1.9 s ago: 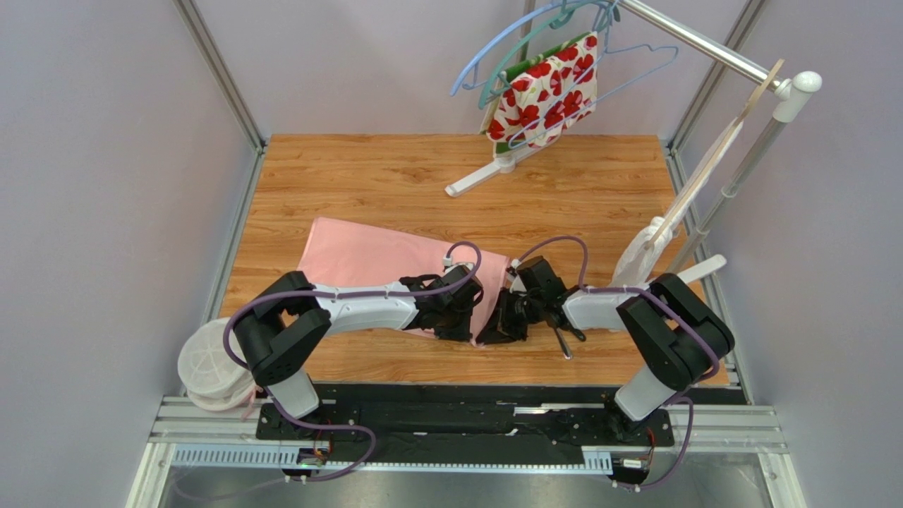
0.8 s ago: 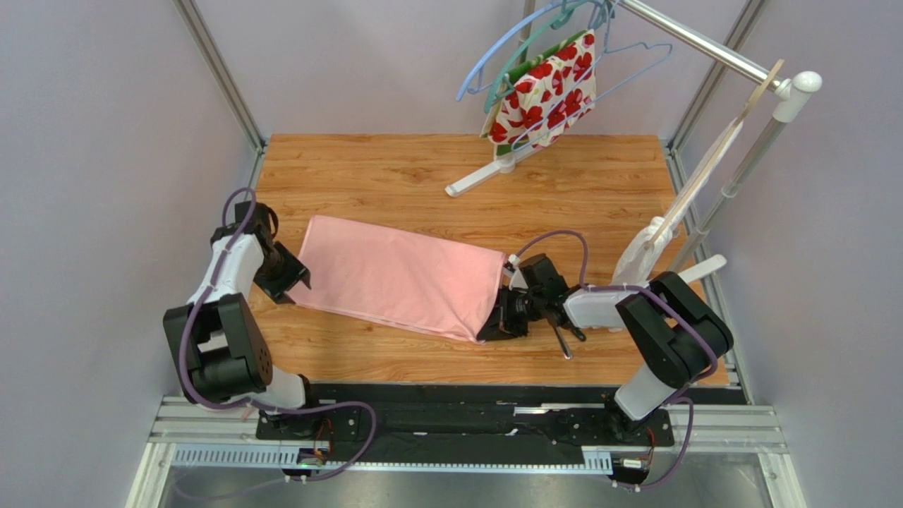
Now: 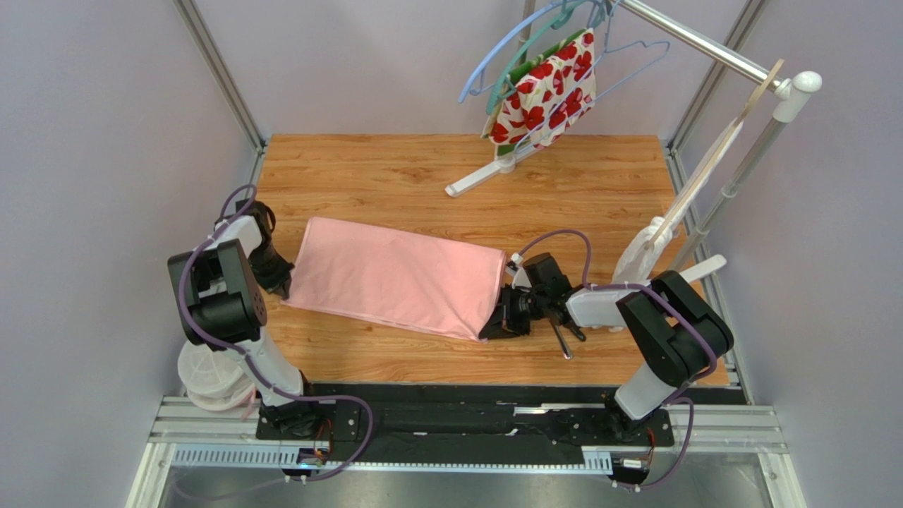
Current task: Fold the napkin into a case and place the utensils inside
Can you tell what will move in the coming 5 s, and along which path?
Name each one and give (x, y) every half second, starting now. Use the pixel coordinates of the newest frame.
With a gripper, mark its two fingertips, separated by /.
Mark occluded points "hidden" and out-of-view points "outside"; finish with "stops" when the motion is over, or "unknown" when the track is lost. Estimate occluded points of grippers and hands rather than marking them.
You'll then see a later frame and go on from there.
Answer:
pink napkin: (398, 278) (392, 279) (395, 280) (404, 282) (407, 283) (409, 284) (409, 284) (409, 284) (409, 284) (414, 281) (422, 277)
robot's left gripper: (284, 297)/(284, 297) (279, 300)/(279, 300) (279, 298)/(280, 296) (371, 254)/(371, 254) (389, 288)/(389, 288) (376, 303)/(376, 303) (376, 304)/(376, 304) (386, 238)/(389, 236) (376, 236)/(382, 228) (365, 233)/(374, 219) (358, 236)/(364, 219)
robot's right gripper: (480, 335)/(480, 335) (481, 334)/(481, 334) (484, 334)/(486, 335) (484, 325)/(502, 330) (479, 274)/(505, 275) (479, 251)/(503, 255) (483, 244)/(508, 248) (456, 232)/(478, 241) (456, 231)/(476, 241) (461, 230)/(480, 241) (473, 226)/(493, 237)

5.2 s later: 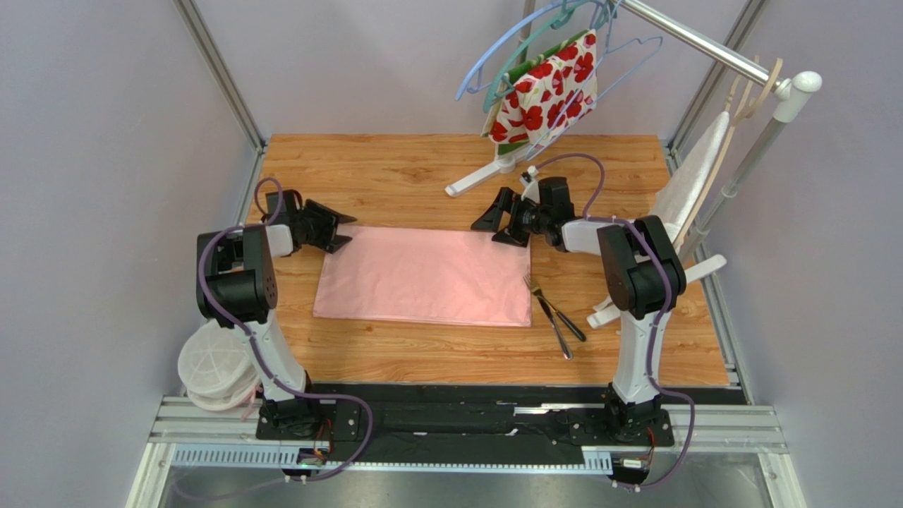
pink napkin: (425, 275) (424, 275) (422, 277) (422, 278) (423, 279) (422, 279) (423, 278) (425, 276) (443, 271) stops
robot's left gripper: (349, 237)/(354, 219) (347, 206)/(355, 192) (356, 224)/(359, 207) (337, 224)/(346, 204) (338, 201)/(352, 186) (381, 224)/(393, 211) (377, 234)/(389, 217) (377, 235)/(388, 217) (379, 235)/(392, 217) (390, 207)/(409, 197) (401, 221)/(418, 208)
robot's right gripper: (473, 227)/(493, 237) (472, 227)/(492, 238) (470, 230)/(491, 240) (472, 230)/(493, 240) (472, 231)/(494, 240) (459, 234)/(483, 243) (401, 225)/(424, 229) (401, 232)/(423, 238) (431, 225)/(449, 232) (422, 230)/(440, 237) (419, 231)/(437, 238)

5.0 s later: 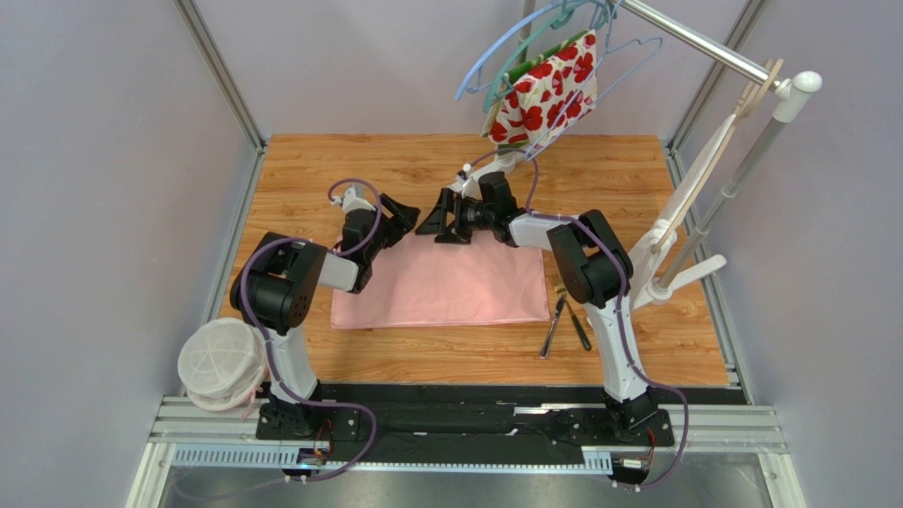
robot's left gripper: (400, 222)/(417, 209) (388, 229)/(400, 212) (383, 226)/(392, 210) (385, 204)/(401, 189) (420, 225)/(439, 216) (396, 258)/(413, 244) (389, 257)/(403, 239) (389, 257)/(404, 239) (390, 256)/(404, 239) (392, 261)/(411, 246) (441, 282)/(460, 273)
robot's right gripper: (419, 231)/(437, 238) (420, 231)/(437, 239) (431, 230)/(448, 239) (442, 226)/(464, 235) (476, 226)/(510, 233) (496, 250)/(531, 253) (504, 265)/(538, 267) (513, 281)/(538, 283) (517, 282)/(534, 283) (516, 273)/(516, 273) (535, 263)/(535, 263)

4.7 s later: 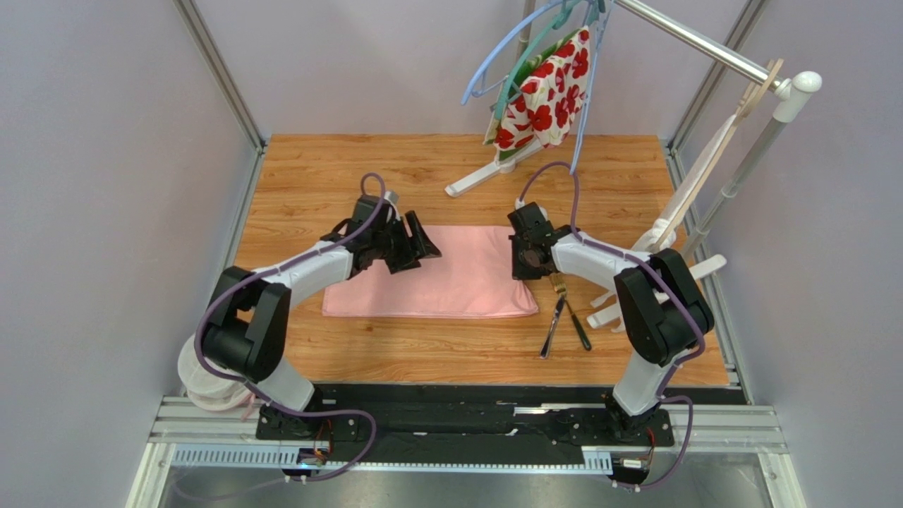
pink napkin: (429, 271) (460, 268) (468, 271) (463, 271) (453, 273) (447, 273) (442, 273) (438, 274) (436, 275) stops
robot's left gripper: (419, 263)/(439, 253) (467, 273)/(484, 264) (494, 274)/(510, 266) (426, 250)/(442, 243) (422, 286)/(435, 282) (424, 285)/(438, 281) (406, 281)/(419, 276) (397, 290)/(408, 285) (398, 288)/(410, 283) (398, 289)/(410, 284) (387, 290)/(396, 287)
robot's right gripper: (521, 277)/(521, 277) (542, 258)/(542, 258) (541, 255)/(541, 255) (529, 247)/(529, 247) (486, 245)/(486, 245) (454, 252)/(454, 252) (443, 253)/(443, 253) (433, 259)/(433, 259) (417, 264)/(417, 264) (412, 268)/(412, 268) (410, 272)/(410, 272)

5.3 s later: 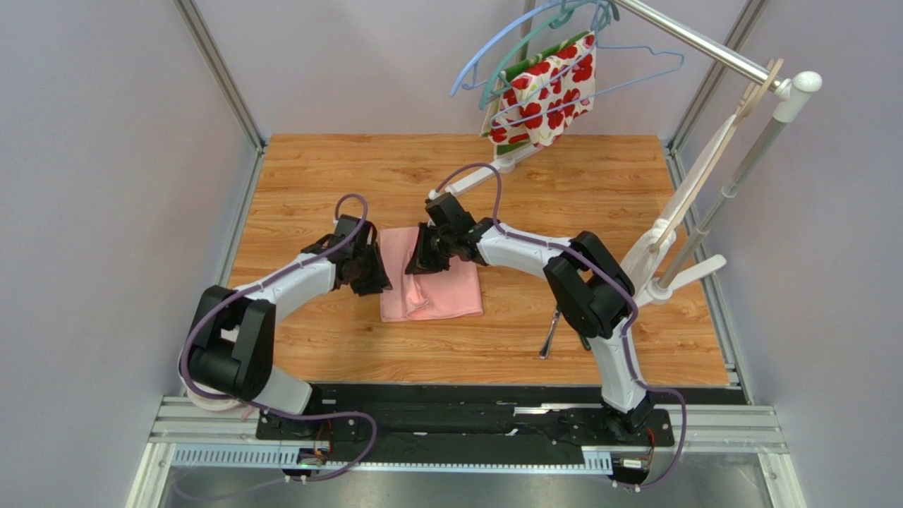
pink napkin: (430, 272) (425, 271) (419, 271) (419, 271) (420, 282) (434, 298) (455, 291) stops
robot's left gripper: (382, 289)/(390, 286) (383, 291)/(389, 289) (358, 272)/(372, 266) (395, 266)/(406, 262) (412, 297)/(422, 294) (467, 312)/(478, 310) (429, 306)/(450, 303) (431, 321)/(431, 321) (410, 353)/(410, 353) (400, 323)/(423, 315) (408, 346)/(425, 338)
robot's right gripper: (408, 271)/(408, 271) (396, 268)/(397, 268) (378, 259)/(398, 263) (431, 275)/(439, 275) (461, 301)/(464, 301) (477, 249)/(481, 249) (470, 274)/(486, 273) (458, 302)/(459, 303) (458, 305)/(458, 305) (461, 300)/(471, 302) (489, 285)/(512, 287)

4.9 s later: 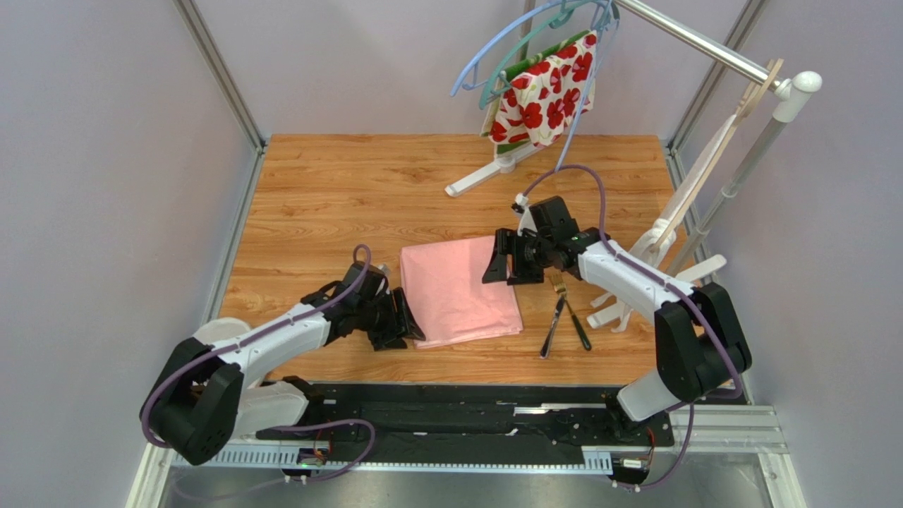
pink napkin: (460, 292) (459, 291) (456, 289) (456, 292) (454, 292) (457, 290) (456, 282) stops
robot's left gripper: (407, 345)/(424, 337) (418, 345)/(424, 343) (419, 340)/(419, 340) (417, 344)/(417, 344) (419, 344)/(419, 344) (421, 337)/(421, 337) (410, 282)/(410, 282) (405, 199)/(405, 199) (409, 205)/(409, 205) (410, 282)/(410, 282) (408, 208)/(408, 208)
robot's right gripper: (484, 281)/(506, 283) (506, 309)/(527, 313) (508, 332)/(524, 336) (503, 329)/(519, 332) (509, 330)/(515, 331) (517, 328)/(517, 329) (506, 265)/(506, 265) (485, 202)/(485, 202) (497, 213)/(497, 213) (492, 242)/(492, 242) (477, 182)/(477, 182)

